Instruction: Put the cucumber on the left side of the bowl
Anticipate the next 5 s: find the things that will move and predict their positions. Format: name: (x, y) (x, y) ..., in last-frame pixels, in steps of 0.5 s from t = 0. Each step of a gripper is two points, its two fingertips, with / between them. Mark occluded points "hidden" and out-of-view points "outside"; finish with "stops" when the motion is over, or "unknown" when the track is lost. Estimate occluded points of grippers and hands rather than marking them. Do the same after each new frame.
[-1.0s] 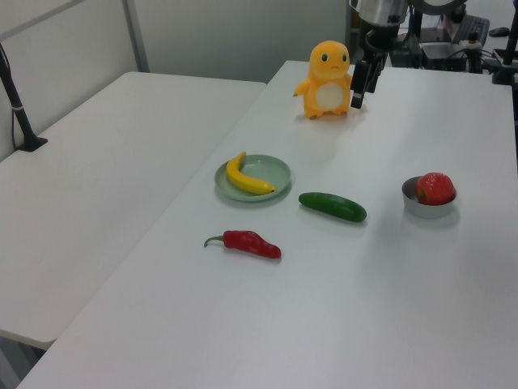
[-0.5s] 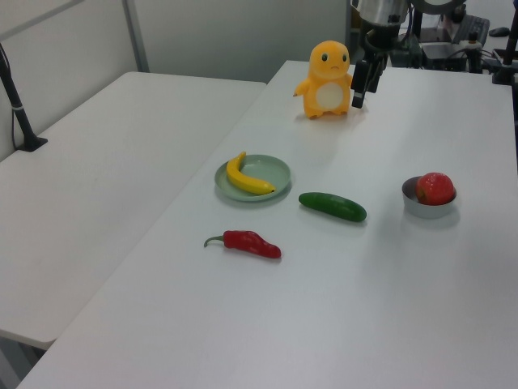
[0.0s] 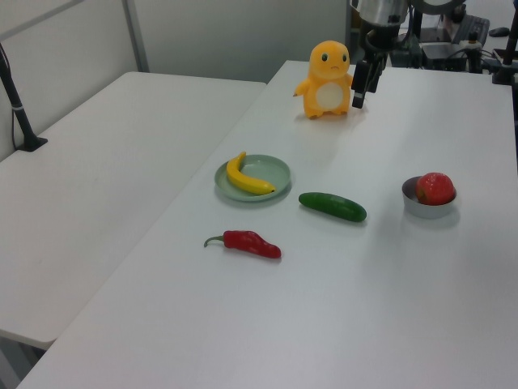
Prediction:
green cucumber: (333, 207) (333, 207) (333, 207) (333, 207) (333, 207) (334, 204) (331, 185) (381, 184) (416, 196) (424, 204) (423, 224)
gripper: (370, 92)/(357, 106) (364, 109)/(351, 124) (356, 146)/(346, 164) (350, 163)/(341, 182) (340, 191)/(333, 212) (339, 200)/(336, 212) (335, 187)/(331, 199) (383, 181)/(381, 193) (419, 194)/(420, 207) (426, 199)/(427, 213) (426, 196)/(427, 216)

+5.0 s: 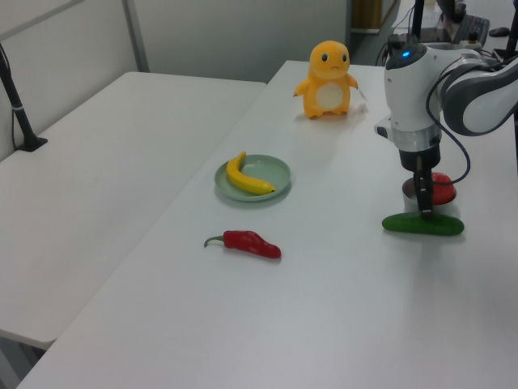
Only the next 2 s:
gripper: (426, 196)/(427, 216) (419, 185)/(420, 211) (369, 114)/(359, 133) (370, 85)/(355, 99) (373, 81)/(359, 95)

